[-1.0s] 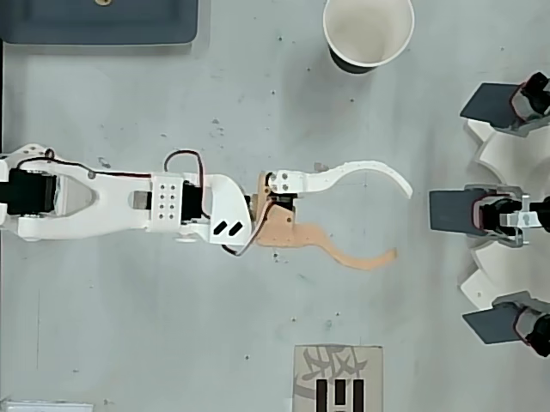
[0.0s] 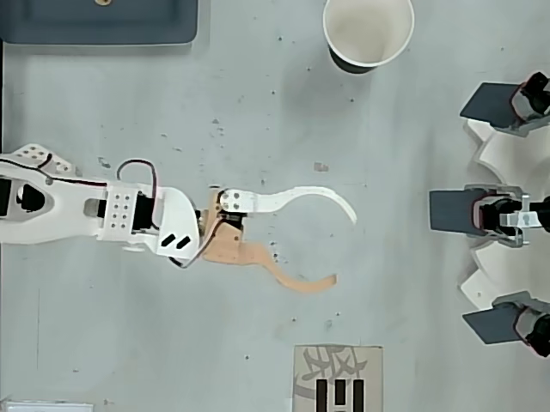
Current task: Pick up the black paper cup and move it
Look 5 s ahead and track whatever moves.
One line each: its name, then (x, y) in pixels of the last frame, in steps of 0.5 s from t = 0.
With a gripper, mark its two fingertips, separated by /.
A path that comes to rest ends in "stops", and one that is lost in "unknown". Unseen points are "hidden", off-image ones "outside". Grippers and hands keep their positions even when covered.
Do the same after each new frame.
gripper: (317, 245)/(319, 227) (288, 226)/(290, 203) (260, 213)/(262, 182) (252, 184)/(249, 137) (263, 155)/(252, 95) (300, 126)/(283, 60) (327, 94)/(305, 30) (344, 77)/(320, 16) (373, 66)/(351, 5) (377, 54)/outside (380, 39)/outside

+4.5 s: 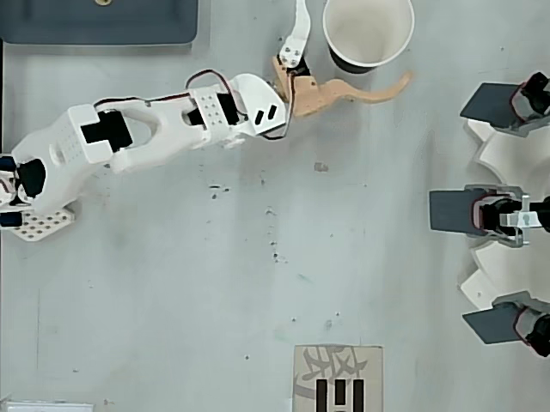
black paper cup with white interior: (367, 27) (368, 28) (370, 29) (370, 32) (368, 37) (353, 45) (328, 83) (313, 130) (301, 168) (297, 201) (322, 207)
gripper: (377, 54)/outside (380, 39)/outside (381, 38)/(366, 2) (381, 39)/(374, 20) (374, 41)/(369, 29) (357, 51)/(352, 40) (333, 92)/(330, 81) (318, 139)/(316, 127) (299, 177)/(298, 165) (298, 208)/(298, 196) (324, 211)/(325, 199)

